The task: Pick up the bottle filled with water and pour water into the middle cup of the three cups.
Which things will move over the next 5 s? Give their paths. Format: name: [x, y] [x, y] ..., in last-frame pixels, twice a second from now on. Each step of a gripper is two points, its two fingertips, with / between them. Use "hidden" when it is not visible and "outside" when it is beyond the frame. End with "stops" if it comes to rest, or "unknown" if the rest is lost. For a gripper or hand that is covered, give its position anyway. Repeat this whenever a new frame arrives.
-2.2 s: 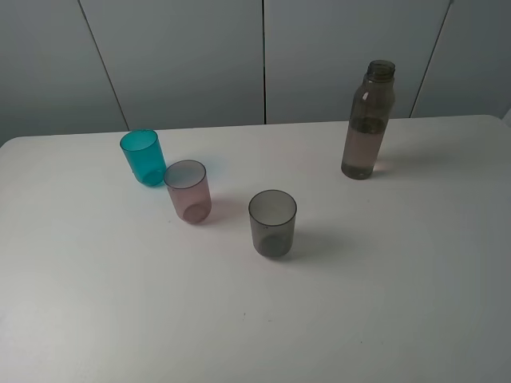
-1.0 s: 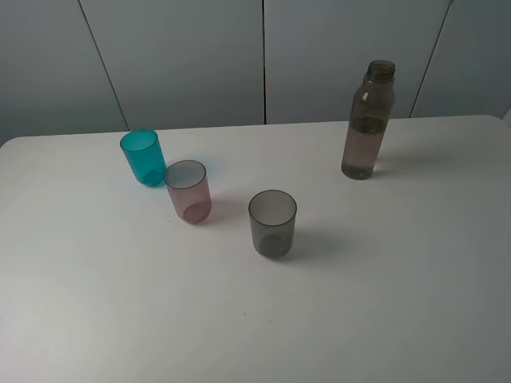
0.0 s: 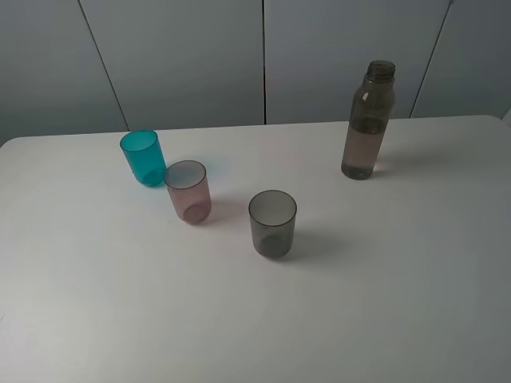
black robot gripper: outside [475, 89]/[478, 84] [391, 129]/[394, 124] [369, 146]/[372, 141] [354, 153]/[362, 149] [342, 157]/[356, 154] [341, 151]/[365, 148] [339, 144]/[374, 142] [338, 138]/[382, 136] [339, 134]/[384, 132] [342, 132]/[381, 131]

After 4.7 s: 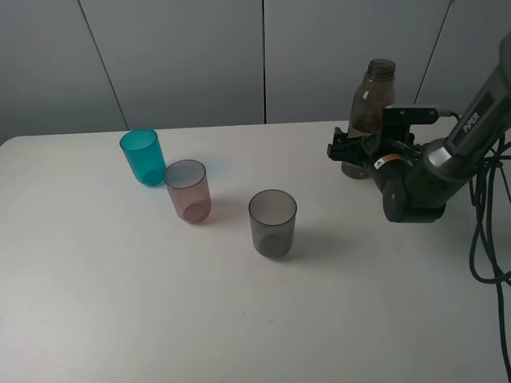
smoky translucent water bottle: [368, 121] [370, 117] [356, 100] [342, 83] [314, 56] [287, 46] [250, 68] [237, 85] [234, 100] [228, 113] [224, 117]
black robot gripper: [338, 132]/[383, 131] [344, 132]/[379, 131] [330, 118]/[366, 114] [316, 104]/[354, 98] [288, 81]/[327, 70] [264, 77]/[299, 57] [237, 97]/[267, 72] [227, 109]/[256, 79] [229, 123]/[253, 88] [229, 134]/[234, 92] [229, 137]/[224, 91]

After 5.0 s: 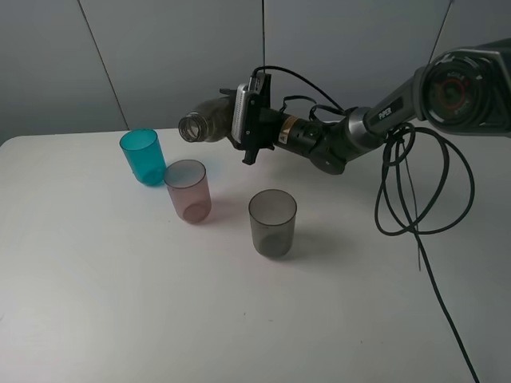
black robot gripper: [229, 137]/[224, 91] [230, 134]/[221, 87] [232, 132]/[220, 89] [233, 132]/[219, 89] [234, 132]/[218, 90] [235, 131]/[217, 90] [235, 131]/[216, 90] [236, 129]/[214, 91] [236, 127]/[214, 90] [238, 123]/[215, 87] [239, 119]/[215, 83]

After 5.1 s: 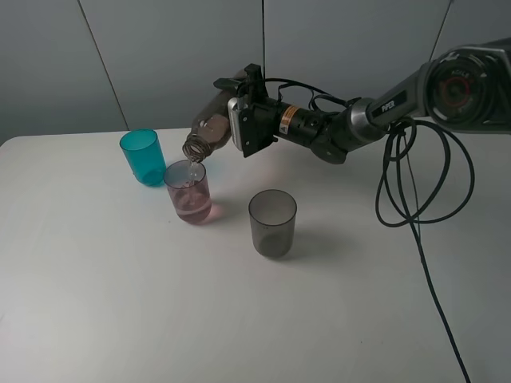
smoky translucent water bottle: [220, 114] [217, 112] [215, 111] [214, 111] [212, 112] [212, 112] [214, 108] [242, 102] [294, 94] [346, 85] [374, 90]
black robot gripper: [240, 119]/[216, 83] [238, 116]/[213, 81] [236, 113]/[211, 80] [235, 113]/[210, 79] [233, 113]/[208, 80] [233, 113]/[208, 80] [230, 117]/[211, 77] [245, 123]/[244, 81] [284, 115]/[301, 90] [324, 107]/[357, 99] [346, 109]/[385, 108]

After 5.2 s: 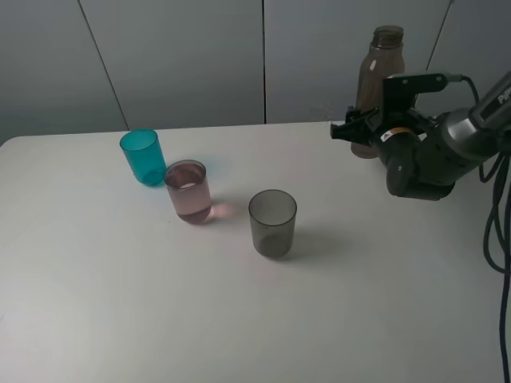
smoky translucent water bottle: [378, 93] [378, 110] [376, 115] [374, 114] stops
black robot gripper: [350, 112]/[389, 111] [351, 126]/[388, 126] [350, 128]/[386, 128] [348, 128]/[384, 128] [344, 130]/[382, 129] [336, 135]/[380, 131] [338, 141]/[375, 136] [344, 149]/[363, 142] [350, 150]/[358, 142] [386, 145]/[390, 139] [470, 140]/[470, 132]

